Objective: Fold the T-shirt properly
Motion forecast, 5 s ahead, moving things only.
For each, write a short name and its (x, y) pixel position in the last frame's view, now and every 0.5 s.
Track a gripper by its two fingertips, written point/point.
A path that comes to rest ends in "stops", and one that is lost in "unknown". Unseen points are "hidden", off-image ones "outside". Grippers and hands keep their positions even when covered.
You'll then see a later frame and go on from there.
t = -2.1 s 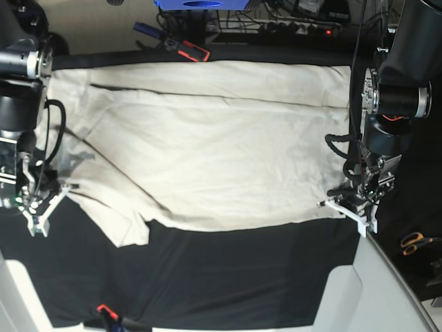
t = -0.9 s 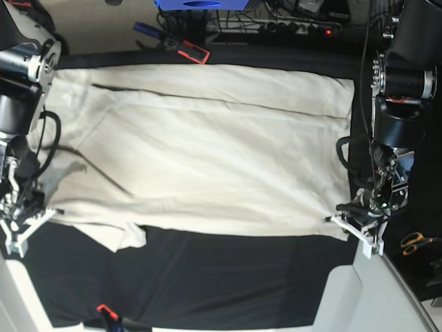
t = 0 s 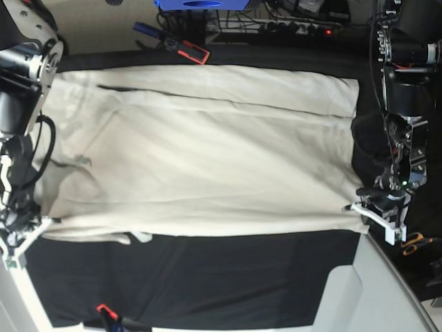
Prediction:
cream T-shirt: (194, 152) (193, 148) (191, 141) (190, 137) (190, 138) (189, 132) (189, 125) (188, 122) stops
robot's left gripper: (367, 222)/(366, 222) (362, 217)/(361, 217) (354, 194)/(354, 194) (368, 189)/(367, 189) (367, 193)/(366, 193) (371, 178)/(371, 178) (367, 153)/(367, 153) (369, 142)/(368, 142) (367, 149)/(366, 149) (366, 143)/(366, 142) (365, 132)/(364, 131)
robot's right gripper: (39, 235)/(37, 235) (46, 237)/(45, 238) (39, 214)/(37, 214) (37, 232)/(35, 232) (50, 233)/(49, 233) (35, 203)/(34, 203) (35, 174)/(34, 174) (40, 150)/(38, 150) (37, 138)/(36, 138) (36, 134)/(34, 134) (36, 135)/(35, 135)

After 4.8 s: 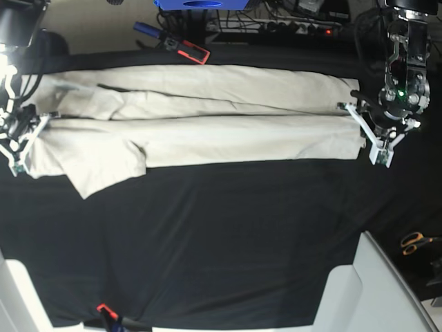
robot's left gripper: (365, 136)/(364, 135) (364, 132)/(363, 131) (368, 129)/(365, 129) (417, 153)/(379, 152) (410, 150)/(410, 150) (409, 149)/(408, 149) (407, 145)/(407, 145) stops
robot's right gripper: (36, 134)/(35, 134) (36, 134)/(35, 135) (43, 130)/(22, 131) (24, 164)/(0, 165) (38, 178)/(37, 178) (41, 174)/(40, 174) (25, 178)/(25, 178) (75, 207)/(58, 211) (93, 199)/(69, 200) (95, 205)/(72, 205) (85, 198)/(82, 198)

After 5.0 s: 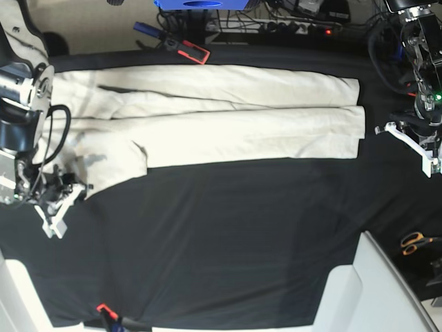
cream T-shirt: (189, 120) (190, 120) (191, 119) (192, 118) (193, 118) (193, 118) (193, 118) (193, 118) (193, 118) (197, 118) (201, 118)
robot's left gripper: (407, 145)/(407, 145) (407, 145)/(407, 145) (407, 145)/(407, 145) (406, 141)/(405, 141) (405, 141)/(405, 141) (405, 141)/(405, 141) (419, 139)/(386, 147) (383, 116)/(358, 119) (347, 121)/(323, 122) (330, 115)/(328, 115) (347, 124)/(345, 124)
robot's right gripper: (85, 198)/(82, 198) (73, 196)/(72, 196) (63, 166)/(63, 166) (61, 141)/(60, 142) (64, 117)/(63, 117) (64, 106)/(41, 110) (49, 118)/(21, 122) (50, 118)/(22, 122) (51, 113)/(22, 118) stops

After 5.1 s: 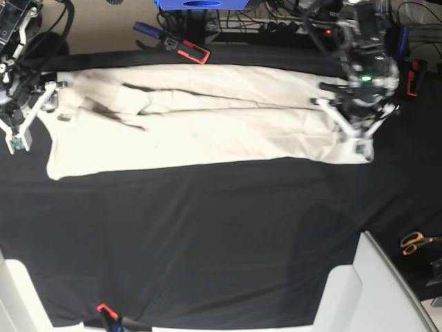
cream T-shirt: (202, 118) (184, 117) (170, 117) (168, 117) (166, 117) stops
robot's left gripper: (343, 129)/(341, 128) (285, 124)/(283, 123) (249, 124)/(247, 123) (231, 119)/(229, 118) (226, 119)/(224, 118) (218, 124)/(214, 122) (202, 124)/(188, 116) (196, 126)/(182, 117) (200, 133)/(176, 118) (202, 138)/(172, 119) (178, 154)/(141, 132)

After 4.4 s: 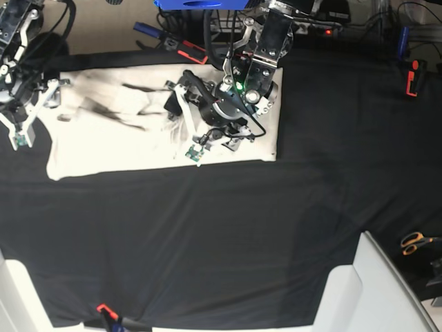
cream T-shirt: (163, 118) (163, 118) (163, 118) (163, 118) (163, 118) (159, 118) (153, 120) (146, 121) (153, 121) (168, 121) (172, 120)
robot's left gripper: (202, 136)/(172, 117) (177, 147)/(139, 125) (323, 131)/(322, 131) (395, 101)/(395, 101) stops
robot's right gripper: (54, 108)/(27, 113) (54, 108)/(27, 113) (31, 116)/(4, 111) (51, 127)/(38, 111) (83, 129)/(70, 115) (81, 137)/(79, 136) (49, 142)/(48, 140) (56, 147)/(54, 145) (109, 130)/(106, 129) (156, 128)/(153, 127) (179, 132)/(176, 131)

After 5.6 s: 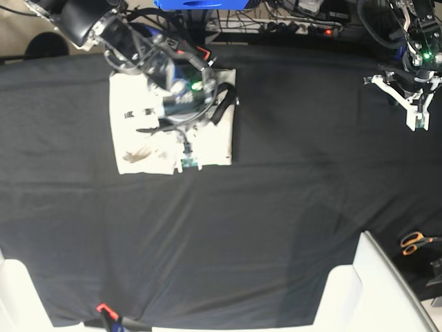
cream T-shirt: (172, 120) (173, 120) (177, 119) (182, 117) (185, 119) (183, 123) stops
robot's left gripper: (392, 101)/(392, 101) (392, 101)/(392, 101) (392, 101)/(392, 101) (392, 101)/(392, 101) (392, 101)/(392, 101) (392, 101)/(392, 101) (390, 97)/(389, 97) (390, 101)/(390, 101) (392, 109)/(392, 109) (397, 123)/(397, 123) (293, 150)/(293, 150)
robot's right gripper: (186, 125)/(181, 125) (196, 114)/(193, 116) (197, 119)/(194, 120) (218, 116)/(215, 118) (217, 122)/(213, 123) (210, 131)/(207, 132) (240, 137)/(203, 149) (198, 163)/(186, 165) (212, 128)/(212, 128) (212, 93)/(211, 93) (124, 157)/(124, 157)

